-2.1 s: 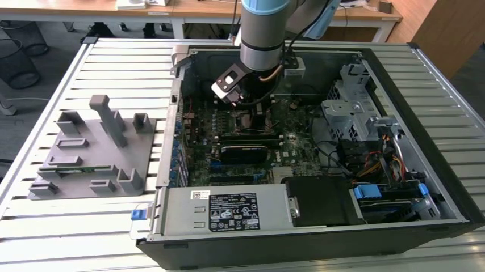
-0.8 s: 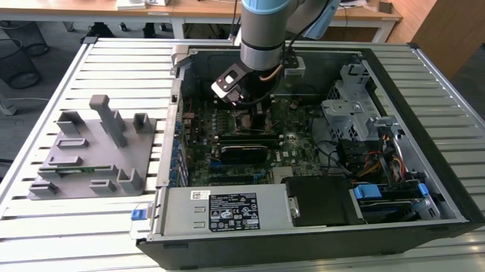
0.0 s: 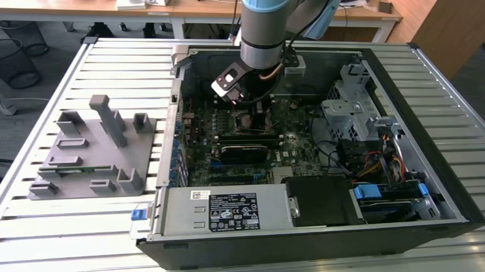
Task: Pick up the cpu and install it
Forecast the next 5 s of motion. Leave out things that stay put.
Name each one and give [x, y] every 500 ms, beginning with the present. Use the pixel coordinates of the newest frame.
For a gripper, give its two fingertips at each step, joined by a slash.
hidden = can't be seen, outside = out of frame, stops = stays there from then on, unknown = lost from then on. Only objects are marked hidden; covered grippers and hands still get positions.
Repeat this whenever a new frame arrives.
gripper: [253, 133]/[251, 118] [253, 132]/[252, 119] [253, 132]/[252, 119] [254, 133]/[252, 118] [254, 132]/[252, 117] [254, 130]/[252, 116] [253, 127]/[252, 119] [253, 124]/[253, 121] stops

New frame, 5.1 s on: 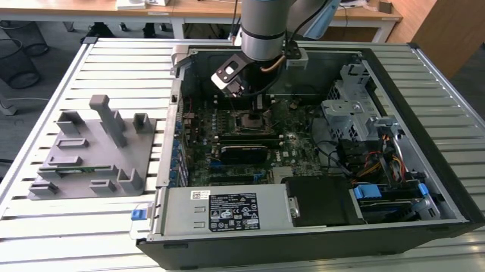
gripper: [253, 121]/[253, 121] [253, 121]/[253, 121] [253, 120]/[253, 120] [253, 120]/[253, 119] [253, 118]/[253, 118] [254, 114]/[254, 114] [254, 108]/[254, 108] [255, 106]/[255, 105] [262, 106]/[262, 105] [271, 106]/[271, 105] [275, 105]/[275, 104]

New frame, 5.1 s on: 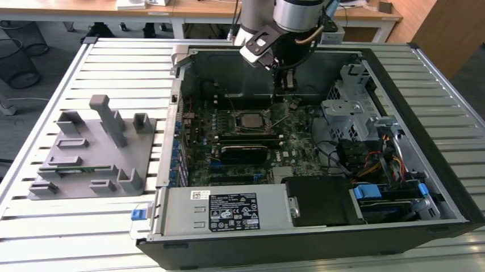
gripper: [276, 105]/[276, 104] [280, 105]/[280, 104] [282, 103]/[282, 103] [286, 103]/[286, 103] [291, 104]/[291, 104] [292, 105]/[292, 105] [293, 106]/[293, 106] [293, 107]/[293, 107] [293, 109]/[293, 109] [292, 111]/[292, 111] [286, 111]/[286, 111]

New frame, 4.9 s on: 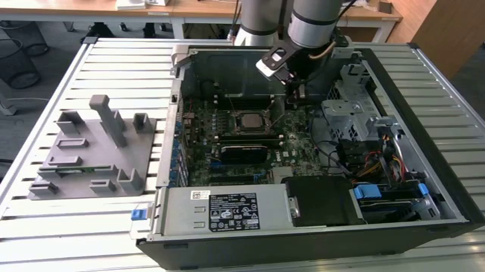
hinged metal CPU socket cover: [277, 111] [272, 112] [267, 114] [261, 115] [256, 117] [253, 118] stops
gripper: [287, 111]/[287, 111] [279, 111]/[279, 111] [271, 112]/[271, 112] [265, 113]/[265, 112] [260, 115]/[260, 115] [253, 117]/[253, 117] [247, 118]/[247, 118] [243, 119]/[243, 119] [241, 121]/[241, 121] stops

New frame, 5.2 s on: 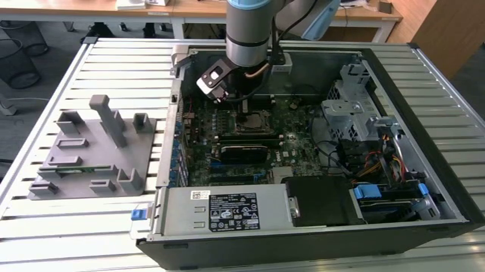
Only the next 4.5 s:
gripper: [240, 123]/[240, 123] [240, 122]/[240, 122] [241, 121]/[241, 121] [244, 123]/[244, 122] [245, 123]/[245, 123] [248, 123]/[248, 123] [249, 123]/[249, 123] [249, 122]/[249, 122] [249, 119]/[249, 119] [250, 114]/[250, 114]

